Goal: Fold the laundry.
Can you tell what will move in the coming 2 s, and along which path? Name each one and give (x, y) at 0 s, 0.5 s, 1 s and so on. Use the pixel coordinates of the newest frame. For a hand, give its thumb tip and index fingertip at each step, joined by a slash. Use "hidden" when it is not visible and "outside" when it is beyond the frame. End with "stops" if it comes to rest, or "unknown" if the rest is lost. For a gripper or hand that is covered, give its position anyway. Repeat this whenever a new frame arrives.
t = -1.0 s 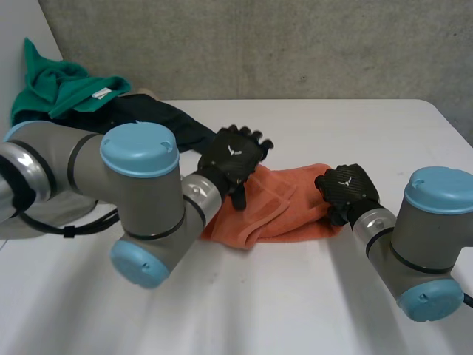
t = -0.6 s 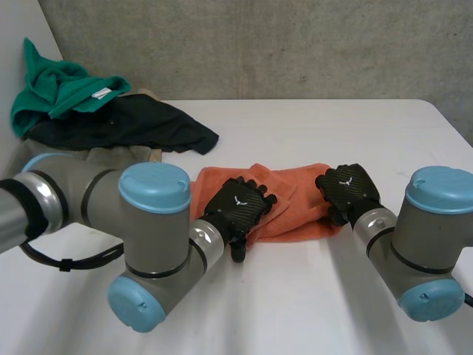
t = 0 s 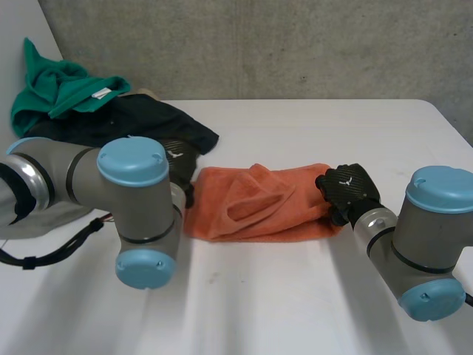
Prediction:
orange towel: (262, 203) (262, 203) (261, 202) (274, 205) (262, 207)
left robot hand: (189, 204)/(195, 152) (262, 233)/(289, 169) (205, 192)/(213, 153) (208, 190)/(220, 137) (191, 183)/(202, 118)
right robot hand: (333, 220)/(320, 184) (334, 220)/(320, 184) (338, 219)/(324, 184) (362, 219)/(349, 185) (287, 232)/(260, 195)

